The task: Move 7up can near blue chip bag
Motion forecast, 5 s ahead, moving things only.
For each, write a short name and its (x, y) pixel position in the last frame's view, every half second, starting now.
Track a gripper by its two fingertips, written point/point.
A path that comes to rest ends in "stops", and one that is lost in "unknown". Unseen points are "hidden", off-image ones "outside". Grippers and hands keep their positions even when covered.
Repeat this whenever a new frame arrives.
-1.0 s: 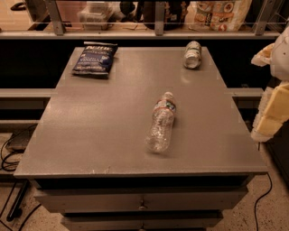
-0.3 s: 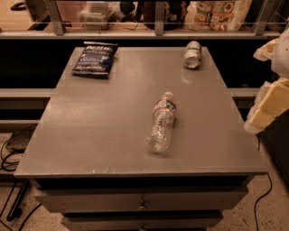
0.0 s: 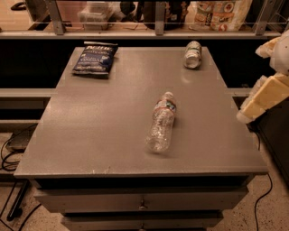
robot gripper with yellow fingers: (241, 118)/(257, 52) (232, 102)/(255, 45) (230, 98)/(253, 44) (219, 87)/(248, 39) (207, 75)/(244, 34) (199, 74)/(237, 36) (187, 72)/(226, 40) (181, 65)/(216, 43) (177, 61)/(211, 42) (174, 60)/(207, 43) (172, 59)/(204, 44)

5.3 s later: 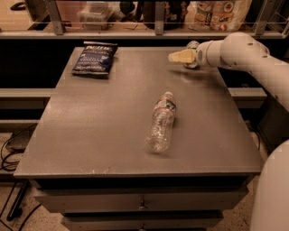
7up can: (192, 55) (191, 53) (189, 51) (182, 48) (173, 42) (160, 47) (147, 52) (136, 56) (126, 58) (118, 60) (121, 58)
blue chip bag: (95, 59) (95, 59) (95, 59) (95, 59) (95, 59) (95, 59) (95, 59) (95, 59) (94, 59) (91, 58) (89, 58)
robot gripper with yellow fingers: (170, 58)/(201, 45) (176, 57)/(198, 47) (181, 56)/(195, 49) (176, 54)/(189, 46) (168, 51)/(180, 40) (157, 55)/(168, 44) (147, 60)/(155, 47) (136, 63)/(143, 50) (126, 66)/(133, 52) (118, 68)/(125, 54) (115, 71)/(125, 52)

